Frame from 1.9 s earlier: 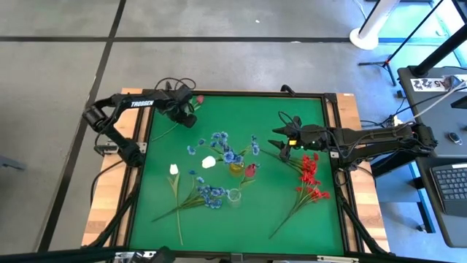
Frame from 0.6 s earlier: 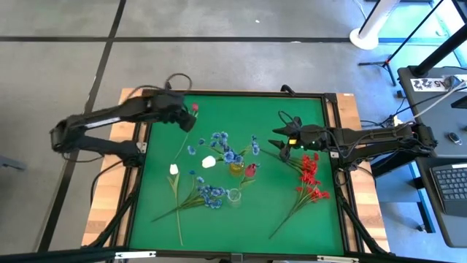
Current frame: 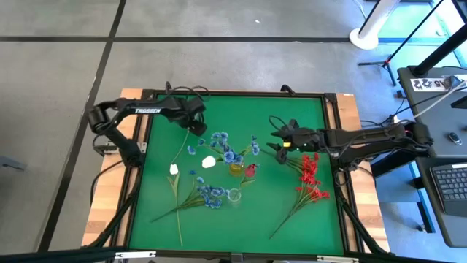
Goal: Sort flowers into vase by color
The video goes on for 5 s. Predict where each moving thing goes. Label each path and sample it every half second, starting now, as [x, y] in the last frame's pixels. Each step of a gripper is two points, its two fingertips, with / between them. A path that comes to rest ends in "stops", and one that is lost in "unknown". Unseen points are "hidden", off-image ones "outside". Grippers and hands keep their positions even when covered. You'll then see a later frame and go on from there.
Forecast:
red tulip: [187, 133] [187, 133] [188, 114] [184, 94] [169, 97] [187, 139] [214, 180] [233, 188] [235, 183] [235, 181] [236, 180]
white tulip: [220, 162] [220, 162] [220, 162] [220, 162] [222, 163] [232, 170] [232, 171] [232, 171] [232, 171] [229, 169] [228, 168]
robot's left gripper: [188, 124]/[194, 128] [188, 125]/[193, 128] [191, 122]/[191, 122] [191, 91]/[191, 91] [174, 107]/[174, 107] [202, 153]/[202, 153] [220, 191]/[220, 191] [239, 194]/[239, 194] [237, 186]/[237, 186] [236, 178]/[237, 182] [225, 177]/[229, 191]

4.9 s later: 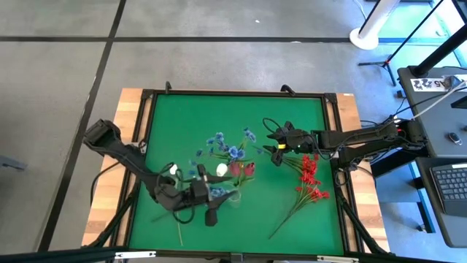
yellow glass vase: [236, 168] [236, 168] [236, 168] [236, 168] [236, 168] [236, 168] [235, 167] [235, 160] [236, 149] stops
blue flower bunch: [228, 150] [228, 149] [228, 149] [228, 149] [228, 149] [228, 149] [227, 146] [225, 139] [224, 129] [224, 129] [227, 133]
white tulip: [227, 167] [230, 169] [230, 169] [230, 169] [230, 169] [230, 169] [228, 168] [228, 160] [230, 147] [232, 146] [235, 150]
robot's left gripper: [231, 179]/[235, 192] [190, 178]/[198, 193] [192, 196]/[196, 212] [207, 186]/[211, 197] [206, 180]/[209, 189] [212, 171]/[213, 177] [214, 167]/[216, 172] [214, 167]/[216, 172] [214, 167]/[216, 172] [214, 171]/[216, 176] [214, 173]/[215, 178]
robot's right gripper: [263, 146]/[267, 137] [263, 146]/[267, 137] [261, 147]/[265, 138] [256, 155]/[258, 145] [246, 168]/[247, 157] [240, 166]/[240, 156] [235, 165]/[236, 156] [235, 156]/[238, 146] [236, 144]/[240, 135] [236, 145]/[239, 137] [240, 148]/[242, 140]

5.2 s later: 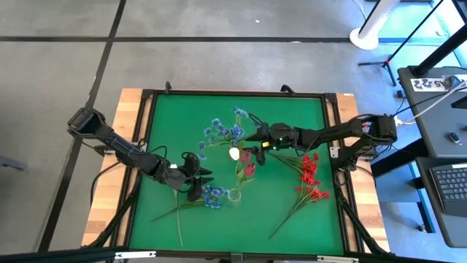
blue flower bunch: [198, 199] [198, 199] [198, 199] [198, 199] [198, 198] [198, 194] [201, 184] [208, 170] [215, 155] [223, 139] [235, 121]
robot's left gripper: [212, 174]/[214, 179] [203, 177]/[203, 182] [183, 200]/[185, 206] [182, 195]/[186, 205] [184, 197]/[188, 209] [184, 196]/[187, 203] [191, 191]/[191, 191] [196, 178]/[196, 179] [204, 165]/[205, 166] [226, 147]/[226, 148] [237, 136]/[237, 137]
robot's right gripper: [243, 149]/[245, 140] [259, 148]/[262, 140] [263, 152]/[264, 149] [264, 151]/[265, 147] [264, 151]/[265, 147] [264, 151]/[265, 147] [264, 151]/[265, 147] [264, 151]/[265, 147] [263, 150]/[264, 147] [257, 152]/[257, 148] [263, 151]/[261, 146]

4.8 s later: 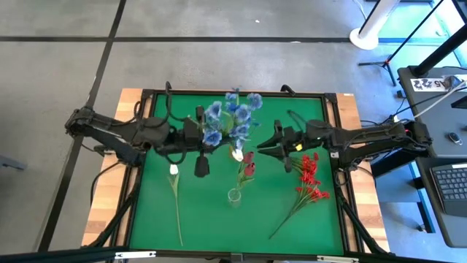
blue flower bunch: [231, 123] [242, 119] [231, 113] [217, 104] [231, 101] [241, 103] [241, 105] [238, 106] [235, 106] [241, 103] [260, 94]
robot's left gripper: [233, 137]/[233, 137] [242, 135]/[242, 136] [232, 131]/[232, 132] [217, 120]/[217, 120] [238, 115]/[238, 116] [241, 119]/[241, 119] [241, 121]/[241, 122] [235, 119]/[235, 120] [235, 121]/[235, 121] [235, 121]/[235, 122] [228, 115]/[230, 120]
robot's right gripper: [259, 152]/[258, 148] [261, 145]/[257, 135] [248, 148]/[243, 134] [249, 146]/[244, 131] [249, 144]/[244, 129] [236, 140]/[234, 125] [233, 138]/[232, 130] [239, 134]/[239, 126] [231, 133]/[231, 121] [229, 129]/[228, 126] [234, 118]/[234, 117]

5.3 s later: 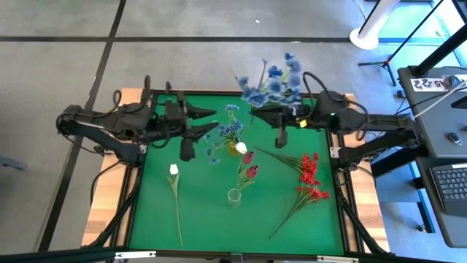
blue flower bunch: [271, 89] [280, 100] [284, 107] [277, 110] [266, 112] [254, 115] [248, 115] [245, 116] [241, 118] [243, 117] [250, 119]
robot's left gripper: [216, 113]/[218, 123] [208, 125]/[211, 135] [197, 124]/[199, 133] [200, 126]/[203, 133] stops
robot's right gripper: [251, 111]/[251, 111] [263, 120]/[263, 120] [267, 120]/[267, 120] [255, 127]/[255, 127] [245, 125]/[245, 125] [235, 129]/[235, 129] [236, 128]/[236, 128] [235, 129]/[235, 129] [235, 134]/[236, 133] [237, 141]/[238, 131] [246, 139]/[248, 127]

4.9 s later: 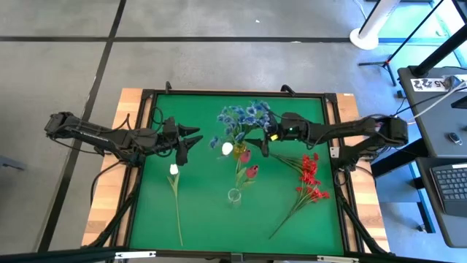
white tulip: [177, 199] [177, 199] [177, 199] [177, 199] [177, 199] [178, 199] [180, 193] [179, 183] [184, 160] [193, 143] [215, 144]
robot's left gripper: [200, 130]/[203, 137] [197, 135]/[200, 142] [187, 161]/[189, 165] [167, 176]/[173, 179] [170, 190]/[176, 193] [172, 189]/[178, 192] [178, 182]/[184, 184] [183, 174]/[184, 174] [203, 164]/[203, 164] [191, 144]/[191, 144] [208, 147]/[208, 147]
robot's right gripper: [244, 140]/[245, 127] [261, 143]/[263, 131] [270, 146]/[273, 134] [276, 148]/[280, 136] [276, 148]/[280, 136] [273, 145]/[278, 134] [273, 144]/[278, 133] [272, 144]/[277, 133] [272, 144]/[277, 133] [269, 147]/[272, 136] [267, 145]/[270, 134]

